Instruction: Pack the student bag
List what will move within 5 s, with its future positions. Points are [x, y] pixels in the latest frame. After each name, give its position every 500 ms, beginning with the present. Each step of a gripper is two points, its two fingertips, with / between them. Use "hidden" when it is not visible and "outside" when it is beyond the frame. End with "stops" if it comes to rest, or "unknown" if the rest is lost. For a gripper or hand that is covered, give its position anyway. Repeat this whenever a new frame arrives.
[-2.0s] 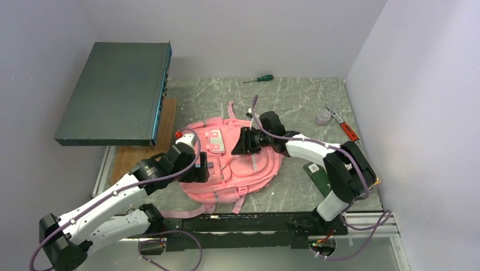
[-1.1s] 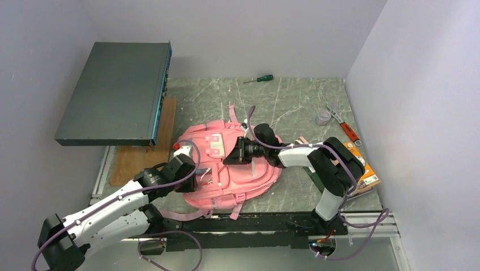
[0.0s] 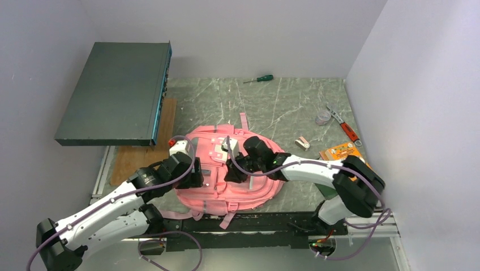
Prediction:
robot's right gripper: [224, 179]/[226, 177] [236, 179]/[238, 173] [237, 175]/[240, 167] [234, 181]/[236, 174] [226, 183]/[227, 180] [222, 182]/[222, 182] [214, 172]/[214, 172] [220, 162]/[222, 160] [231, 175]/[232, 171] [223, 175]/[223, 169] [223, 178]/[222, 171]

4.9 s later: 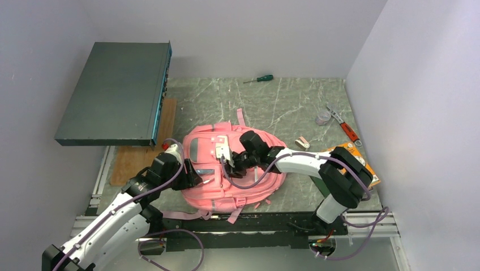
robot's right gripper: [223, 177]/[223, 170] [221, 175]/[221, 173] [251, 160]/[251, 159] [286, 133]/[286, 133] [292, 129]/[293, 129] [260, 130]/[277, 124] [230, 195]/[231, 178] [223, 193]/[221, 179] [217, 190]/[213, 179] [212, 190]/[208, 180] [206, 190]/[202, 183]

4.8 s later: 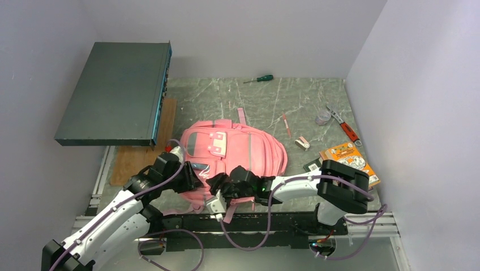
robot's left gripper: [196, 186]/[202, 184] [193, 186]/[199, 185] [195, 188]/[199, 187] [198, 185]/[205, 183] [203, 184]/[208, 183] [200, 181]/[205, 179] [203, 168]/[219, 168] [243, 143]/[253, 142] [249, 146]/[255, 146] [253, 148]/[253, 148] [247, 156]/[247, 156]
robot's right gripper: [209, 191]/[205, 183] [206, 190]/[204, 187] [208, 188]/[208, 187] [209, 176]/[209, 176] [212, 168]/[212, 168] [213, 141]/[217, 140] [256, 139]/[269, 138] [264, 140]/[270, 142] [262, 140]/[267, 142] [262, 140]/[267, 142] [246, 125]/[254, 127]

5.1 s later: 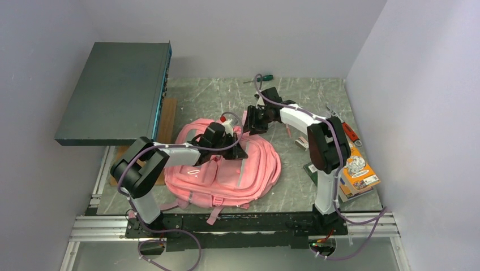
robot's left gripper: [247, 156]/[247, 156] [246, 157]/[246, 157] [246, 157]/[246, 157] [246, 157]/[246, 157] [246, 158]/[246, 158] [247, 158]/[247, 158] [247, 155]/[247, 155] [247, 153]/[247, 153] [245, 152]/[245, 152] [244, 154]/[244, 154] [241, 144]/[241, 144]
robot's right gripper: [242, 132]/[250, 134] [239, 134]/[245, 134] [239, 135]/[244, 134] [238, 137]/[244, 135] [242, 136]/[244, 136] [251, 136]/[251, 136] [267, 147]/[268, 147] [263, 159]/[263, 159] [258, 173]/[258, 173] [250, 190]/[250, 189] [239, 220]/[239, 220]

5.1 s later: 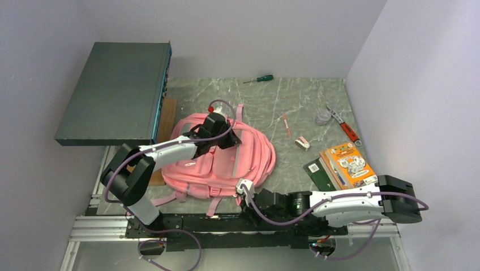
robot's left gripper: [240, 142]/[240, 142] [241, 142]/[241, 142] [241, 142]/[241, 142] [243, 142]/[243, 142] [243, 142]/[243, 142] [243, 142]/[243, 142] [243, 145]/[243, 145] [237, 140]/[244, 138] [232, 145]/[250, 145] [232, 161]/[251, 169] [238, 150]/[253, 157]
robot's right gripper: [238, 215]/[238, 215] [251, 176]/[261, 171] [252, 182]/[258, 168] [256, 173]/[259, 159] [253, 175]/[254, 165] [248, 180]/[248, 180] [233, 187]/[233, 186] [237, 166]/[252, 158] [282, 112]/[298, 114] [286, 124]/[291, 124] [287, 132]/[288, 132]

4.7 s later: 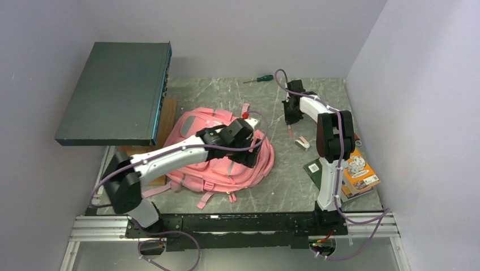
orange and white pen: [289, 127] [293, 116] hidden hidden [254, 159] [251, 163] [247, 163] [246, 158] hidden hidden hidden
robot's left gripper: [237, 156]/[255, 163] [238, 148]/[252, 157] [239, 151]/[244, 156] [235, 149]/[235, 149] [238, 156]/[238, 156] [236, 156]/[238, 157] [235, 154]/[235, 154] [241, 154]/[241, 154] stops
robot's right gripper: [288, 125]/[288, 125] [290, 125]/[291, 125] [279, 148]/[279, 148] [261, 153]/[262, 153] [257, 155]/[257, 155] [247, 163]/[247, 163] [247, 164]/[247, 164] [249, 150]/[249, 151] [246, 150]/[248, 153] [256, 140]/[269, 142] [300, 138]/[320, 143]

